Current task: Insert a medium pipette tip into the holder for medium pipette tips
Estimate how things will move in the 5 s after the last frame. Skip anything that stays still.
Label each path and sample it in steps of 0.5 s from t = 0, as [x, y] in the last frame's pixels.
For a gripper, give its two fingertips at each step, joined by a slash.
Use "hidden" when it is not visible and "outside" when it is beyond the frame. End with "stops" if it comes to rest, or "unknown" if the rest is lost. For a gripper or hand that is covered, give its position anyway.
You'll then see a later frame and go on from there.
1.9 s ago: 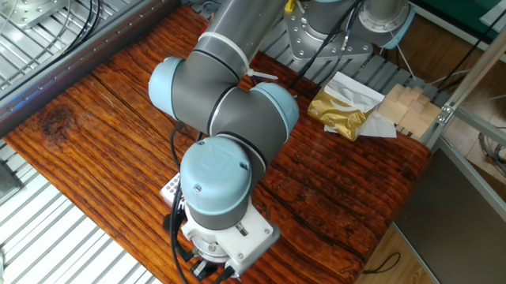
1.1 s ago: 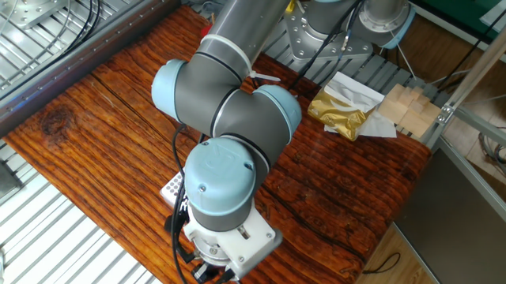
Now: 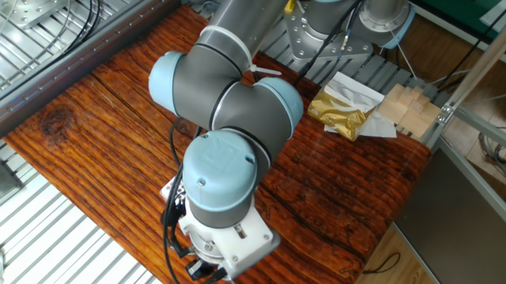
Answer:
gripper: [223, 266]/[223, 266] [215, 260]/[214, 260] [205, 251]/[204, 251] [195, 242]/[195, 242] [186, 234]/[185, 234] [174, 220]/[174, 220] [167, 201]/[167, 201] [171, 184]/[171, 184] [178, 173]/[177, 173] [183, 169]/[182, 169] [194, 165]/[194, 165]

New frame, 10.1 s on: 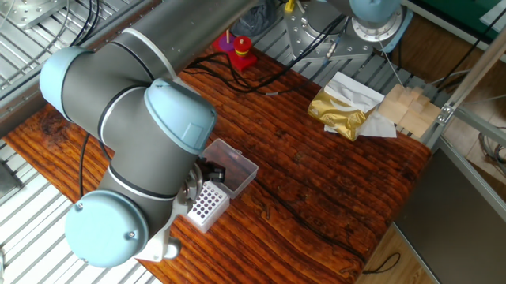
gripper: [202, 163]/[201, 163] [201, 164]/[201, 164] [198, 165]/[198, 165] [196, 167]/[195, 167] stops

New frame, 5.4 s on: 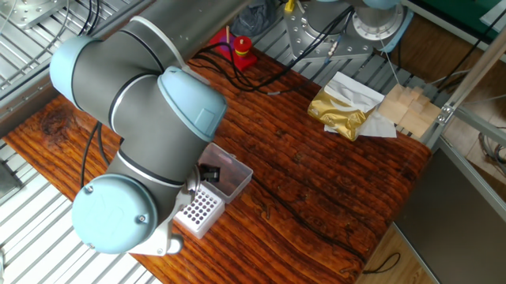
gripper: [196, 167]/[192, 167] [195, 169]/[192, 169] [196, 171]/[192, 170] [195, 172]/[192, 171] [195, 172]/[192, 172] [194, 174]/[188, 174] [194, 175]/[183, 174] [193, 176]/[181, 176] [189, 176]/[184, 176] [184, 177]/[181, 176] [161, 174]/[158, 174]

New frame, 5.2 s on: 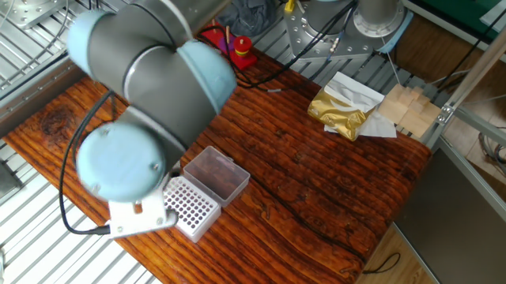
gripper: [151, 178]/[147, 178] [109, 197]/[108, 197] [131, 217]/[130, 217] [149, 218]/[149, 218] [152, 212]/[151, 213] [152, 209]/[152, 209] [152, 197]/[152, 197] [152, 188]/[151, 188] [152, 179]/[152, 180] [157, 175]/[157, 175] [165, 168]/[165, 169]

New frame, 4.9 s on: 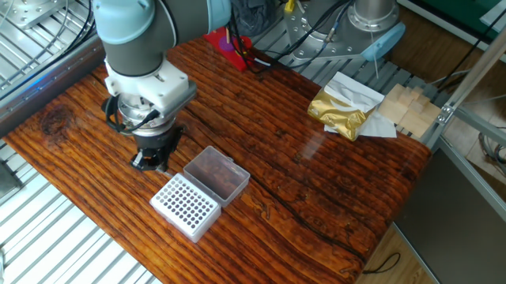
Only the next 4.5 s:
gripper: [164, 169]/[164, 169] [172, 165]/[168, 169] [171, 166]/[167, 170] [167, 166]/[162, 171] [166, 168]/[160, 174] stops

